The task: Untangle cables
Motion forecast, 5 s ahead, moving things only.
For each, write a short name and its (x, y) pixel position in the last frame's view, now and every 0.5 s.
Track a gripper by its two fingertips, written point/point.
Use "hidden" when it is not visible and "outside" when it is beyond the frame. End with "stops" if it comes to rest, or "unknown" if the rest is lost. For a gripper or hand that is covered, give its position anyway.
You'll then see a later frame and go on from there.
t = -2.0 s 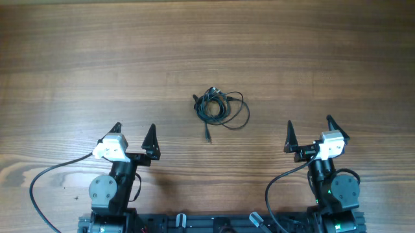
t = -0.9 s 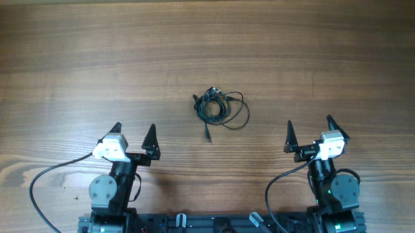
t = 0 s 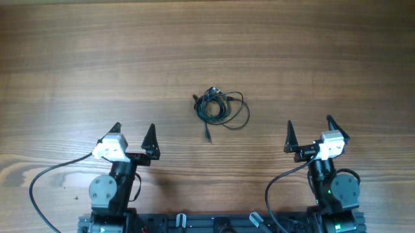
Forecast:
tangled black cables: (219, 111) (219, 111) (219, 111) (219, 111) (219, 111) (219, 111) (220, 111) (226, 115) (232, 118) (234, 123) (211, 137)
robot's left gripper: (120, 124)/(152, 125) (117, 127)/(148, 125) (119, 127)/(151, 119) (138, 118)/(168, 114) (164, 104)/(193, 101) (181, 104)/(205, 102) (188, 113)/(202, 111) (199, 114)/(201, 114) (218, 106)/(219, 106) (234, 108)/(234, 108) (200, 113)/(200, 113)
robot's right gripper: (290, 122)/(326, 116) (290, 122)/(326, 116) (289, 122)/(326, 116) (289, 122)/(326, 116) (281, 127)/(314, 120) (272, 114)/(303, 109) (271, 115)/(302, 110) (271, 116)/(302, 110) (249, 104)/(273, 98) (249, 110)/(255, 109) (257, 108)/(267, 111)

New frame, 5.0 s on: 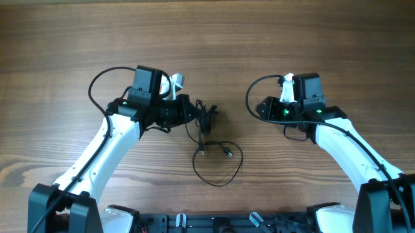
tangled black cables: (211, 137) (218, 136) (222, 132) (219, 123) (220, 124) (222, 131) (224, 134) (224, 126) (231, 129) (222, 127) (224, 127)
robot's left gripper: (200, 113)/(200, 113) (228, 109)/(228, 109) (202, 122)/(214, 119) (199, 122)/(213, 120) (197, 107)/(218, 110) (218, 98)/(234, 104) (232, 114)/(232, 114) (233, 101)/(233, 101) (236, 107)/(236, 107) (224, 99)/(224, 99) (234, 95)/(234, 95)
robot's right gripper: (257, 108)/(267, 111) (230, 110)/(237, 111) (226, 110)/(226, 110) (235, 110)/(258, 117) (248, 112)/(273, 122) (276, 112)/(298, 130) (274, 109)/(296, 126) (238, 107)/(251, 107) (247, 100)/(257, 106) (237, 104)/(252, 114) (232, 99)/(239, 113)

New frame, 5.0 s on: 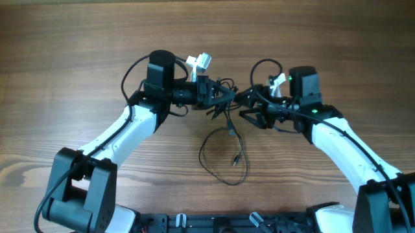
tangled black cables: (224, 127) (223, 131) (223, 135) (222, 138) (222, 138) (223, 136) (226, 128) (230, 120) (224, 123) (222, 132) (231, 131)
robot's left gripper: (234, 95)/(234, 95) (214, 102)/(214, 102) (184, 107)/(184, 107) (185, 117)/(198, 110) (155, 110)/(172, 103) (206, 121)/(219, 119) (214, 96)/(214, 96) (228, 113)/(228, 113) (218, 117)/(218, 117) (224, 122)/(226, 122) (212, 123)/(217, 123)
robot's right gripper: (232, 99)/(239, 113) (258, 118)/(258, 118) (281, 115)/(286, 119) (249, 106)/(258, 111) (252, 108)/(264, 114) (253, 109)/(265, 115) (233, 112)/(244, 111) (242, 107)/(242, 107) (233, 106)/(238, 107) (229, 110)/(229, 110) (249, 119)/(263, 123)

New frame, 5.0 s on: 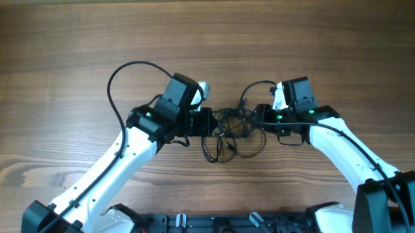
tangled black cables: (231, 131) (232, 131) (233, 131) (232, 131) (229, 132) (228, 132) (228, 132) (228, 132) (225, 131) (217, 127) (211, 131)
robot's left gripper: (212, 123)/(217, 123) (221, 125)/(228, 125) (233, 118)/(250, 118) (225, 124)/(243, 123) (238, 126)/(246, 125) (234, 134)/(247, 134) (234, 127)/(247, 129) (235, 125)/(248, 128) (238, 127)/(248, 130) (222, 117)/(222, 117) (217, 120)/(218, 120)
robot's right gripper: (249, 119)/(263, 123) (248, 118)/(258, 120) (272, 105)/(283, 112) (247, 117)/(255, 121) (240, 117)/(247, 120) (238, 118)/(245, 121) (237, 118)/(243, 121) (236, 116)/(242, 119) (233, 112)/(235, 115) (238, 114)/(248, 121) (219, 123)/(224, 124)

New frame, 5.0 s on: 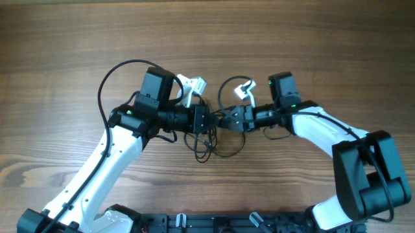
tangled black cables: (211, 131) (207, 135) (210, 129) (213, 123) (220, 101) (222, 87) (182, 91) (189, 100) (200, 108) (211, 116) (208, 116)
robot's left gripper: (217, 120)/(218, 120) (209, 129)/(209, 129) (195, 131)/(195, 131) (188, 118)/(188, 118) (214, 91)/(215, 91) (225, 77)/(225, 77) (138, 66)/(138, 66) (175, 83)/(175, 83) (192, 96)/(192, 96) (182, 115)/(208, 113) (178, 121)/(204, 117)
robot's right gripper: (219, 123)/(224, 124) (194, 117)/(200, 117) (203, 120)/(204, 120) (256, 114)/(260, 117) (243, 110)/(257, 107) (220, 100)/(234, 96) (246, 110)/(265, 114) (262, 107)/(281, 113) (262, 110)/(281, 115) (259, 112)/(281, 116) (239, 94)/(260, 93)

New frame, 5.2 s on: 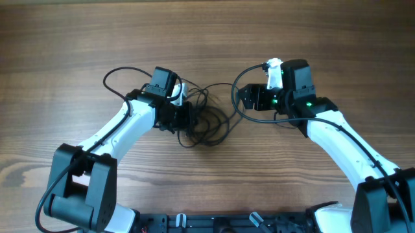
tangled black cables: (207, 115) (208, 116) (211, 117) (213, 117) (214, 114) (220, 109) (225, 113) (227, 113) stops
robot's left gripper: (190, 124)/(197, 123) (196, 127)/(196, 127) (216, 122)/(216, 122) (217, 113)/(217, 113) (203, 124)/(203, 124) (176, 140)/(176, 140) (138, 136)/(138, 136) (164, 128)/(165, 128) stops
robot's right gripper: (239, 92)/(260, 91) (233, 90)/(251, 84) (232, 89)/(247, 83) (236, 92)/(247, 89) (243, 92)/(243, 92) (331, 38)/(331, 38) (393, 103)/(393, 103) (330, 71)/(345, 94) (225, 104)/(244, 85) (236, 91)/(239, 88) (289, 57)/(289, 57)

